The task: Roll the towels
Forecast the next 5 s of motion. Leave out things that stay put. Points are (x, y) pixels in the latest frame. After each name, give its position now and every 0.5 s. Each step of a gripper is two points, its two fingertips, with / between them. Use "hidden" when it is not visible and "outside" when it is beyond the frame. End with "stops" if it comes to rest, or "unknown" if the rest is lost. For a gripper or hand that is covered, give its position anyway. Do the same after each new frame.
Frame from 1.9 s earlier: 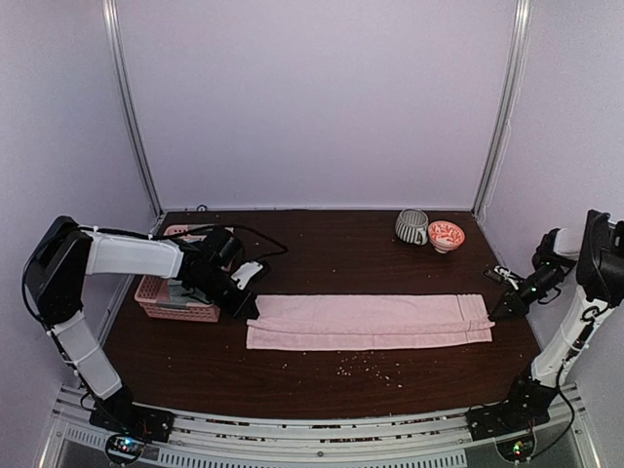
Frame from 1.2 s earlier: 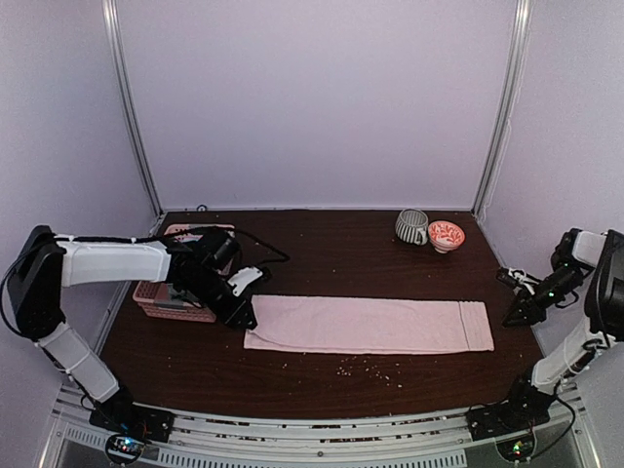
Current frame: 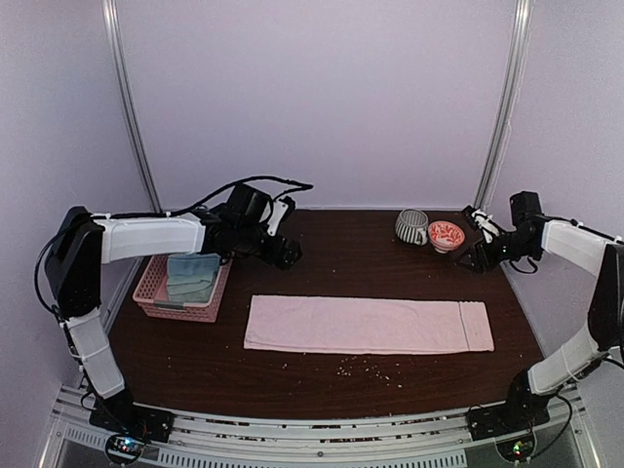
pink towel: (369, 325) (369, 325) (374, 317) (380, 310) (380, 310) (380, 310) (380, 310) (381, 310) (379, 310) (384, 306) (394, 302)
robot's left gripper: (271, 240)/(301, 256) (259, 245)/(287, 258) (279, 301)/(285, 305) (282, 298)/(287, 300) (283, 271)/(292, 276) (282, 259)/(292, 265) (281, 260)/(291, 267) (280, 266)/(290, 273) (280, 268)/(290, 275) (280, 273)/(289, 280) (281, 277)/(290, 284)
robot's right gripper: (457, 260)/(468, 251) (463, 298)/(468, 293) (474, 304)/(475, 303) (476, 290)/(478, 288) (483, 273)/(492, 268) (494, 294)/(504, 292) (490, 302)/(498, 301) (489, 302)/(496, 301) (486, 300)/(491, 300) (481, 294)/(481, 294) (504, 269)/(504, 269)

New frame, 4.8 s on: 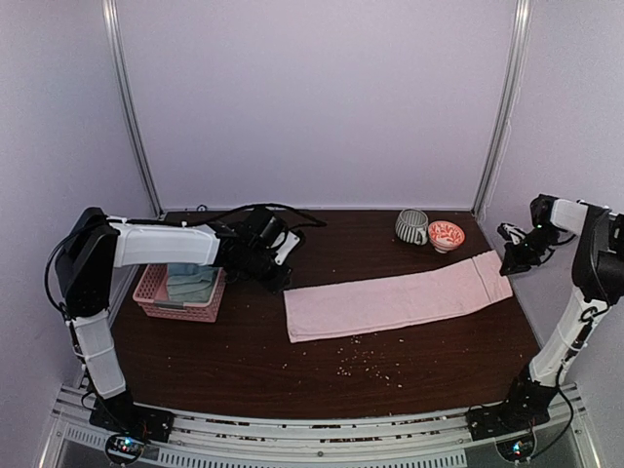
pink towel: (398, 301) (387, 303) (374, 305) (363, 304) (356, 306) (349, 307) (346, 308) (343, 309) stops
robot's left gripper: (280, 276)/(289, 283) (282, 285)/(292, 292) (280, 292)/(290, 298) (280, 308)/(288, 310) (279, 312)/(287, 313) (281, 312)/(289, 313) (280, 313)/(288, 314) (280, 312)/(288, 314) (277, 312)/(285, 313) (262, 286)/(272, 288) (289, 281)/(298, 283)
robot's right gripper: (502, 272)/(502, 272) (468, 268)/(468, 268) (404, 280)/(404, 280) (362, 286)/(362, 286) (328, 299)/(328, 299) (312, 297)/(312, 297) (305, 297)/(305, 297) (297, 305)/(297, 305) (292, 308)/(292, 308) (289, 308)/(295, 312) (316, 280)/(321, 282)

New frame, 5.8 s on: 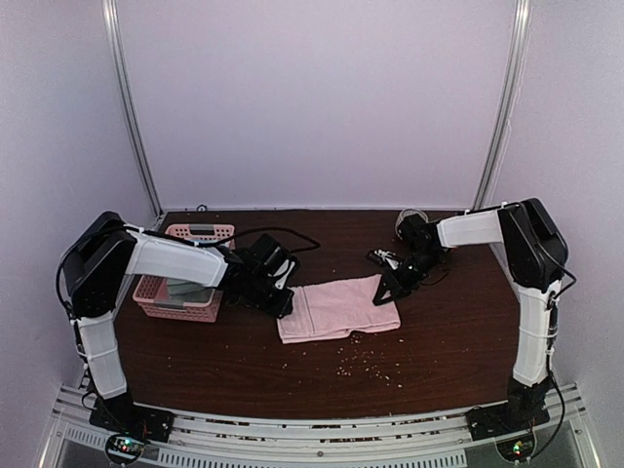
pink towel: (338, 309) (344, 309) (345, 308) (345, 306) (345, 306) (345, 306) (344, 306) (344, 302) (356, 310) stops
robot's left gripper: (282, 306)/(290, 310) (289, 285)/(297, 289) (297, 289)/(302, 291) (292, 283)/(298, 285) (306, 304)/(309, 306) (299, 323)/(301, 324) (297, 321)/(299, 323) (291, 315)/(292, 316) (289, 286)/(290, 286) (308, 262)/(309, 262) (331, 279)/(332, 280)
robot's right gripper: (377, 303)/(379, 302) (385, 296)/(388, 295) (386, 289)/(388, 289) (397, 292)/(400, 291) (404, 316)/(406, 314) (410, 325)/(412, 323) (395, 316)/(397, 314) (388, 326)/(389, 324) (369, 347)/(370, 345) (406, 246)/(410, 244) (422, 245)/(426, 243)

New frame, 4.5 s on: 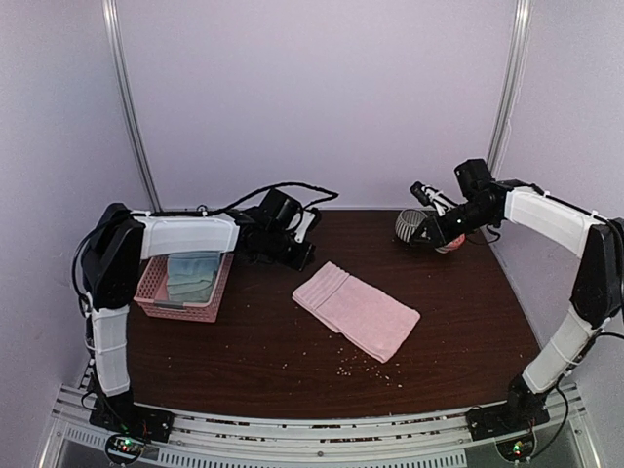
pink towel: (357, 310) (360, 309) (371, 301) (371, 301) (369, 303) (366, 305) (366, 305) (366, 304) (365, 303) (364, 300) (362, 296)
robot's left gripper: (313, 261)/(314, 262) (334, 278)/(334, 278) (353, 266)/(358, 267) (360, 286)/(360, 287) (372, 348)/(372, 348) (348, 338)/(351, 347) (353, 316)/(356, 339) (363, 339)/(363, 358) (377, 341)/(379, 358) (374, 339)/(375, 346) (367, 332)/(367, 333)
robot's right gripper: (410, 242)/(414, 239) (422, 245)/(427, 243) (424, 263)/(428, 260) (427, 293)/(429, 290) (418, 321)/(420, 319) (414, 328)/(416, 325) (423, 259)/(447, 239) (418, 251)/(442, 232) (414, 264)/(434, 246) (413, 265)/(430, 248) (424, 269)/(434, 250)

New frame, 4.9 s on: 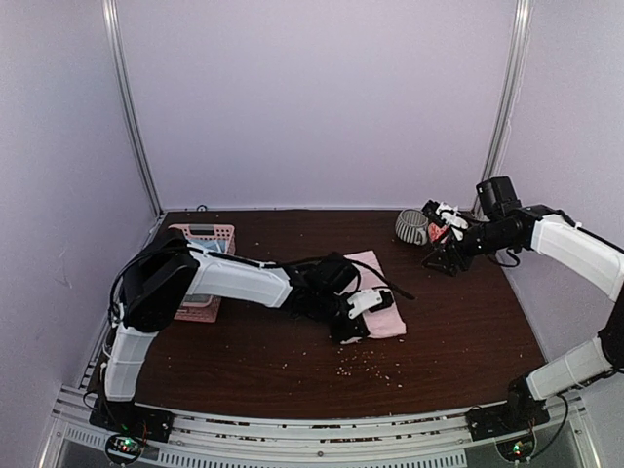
pink towel: (363, 296) (360, 295) (359, 295) (358, 295) (357, 296) (359, 296) (359, 296) (360, 295) (360, 296) (363, 308) (365, 315)
robot's left gripper: (367, 334)/(367, 334) (361, 332)/(361, 332) (362, 332)/(363, 332) (361, 333)/(361, 333) (339, 323)/(345, 329) (336, 320)/(342, 337) (362, 314)/(366, 332) (357, 325)/(360, 340) (362, 329)/(364, 335) (364, 348)/(365, 349) (361, 352)/(361, 353)
robot's right gripper: (423, 264)/(434, 246) (411, 328)/(411, 310) (379, 341)/(376, 321) (372, 335)/(371, 322) (367, 329)/(366, 326) (370, 329)/(370, 328) (372, 330)/(372, 329) (372, 331)/(372, 330) (373, 332)/(373, 331) (378, 346)/(378, 345) (376, 352)/(376, 352)

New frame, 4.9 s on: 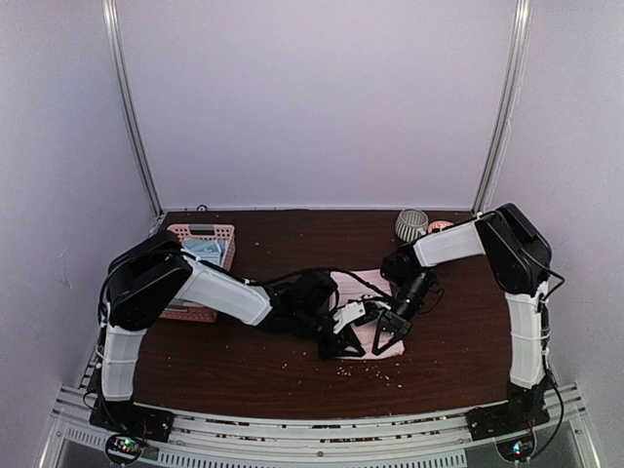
robot's left gripper: (362, 353)/(362, 354) (329, 344)/(334, 357) (364, 353)/(364, 362) (361, 349)/(360, 364) (364, 343)/(364, 357) (369, 350)/(368, 355) (376, 345)/(376, 347) (368, 343)/(368, 343) (367, 342)/(368, 343) (367, 342)/(367, 342) (347, 330)/(352, 333)
robot's right gripper: (377, 353)/(377, 353) (375, 353)/(375, 353) (375, 353)/(375, 353) (375, 353)/(375, 353) (375, 353)/(375, 353) (384, 333)/(385, 332) (426, 250)/(428, 246) (430, 313)/(429, 304) (383, 339)/(382, 326) (377, 343)/(376, 336) (373, 346)/(373, 344)

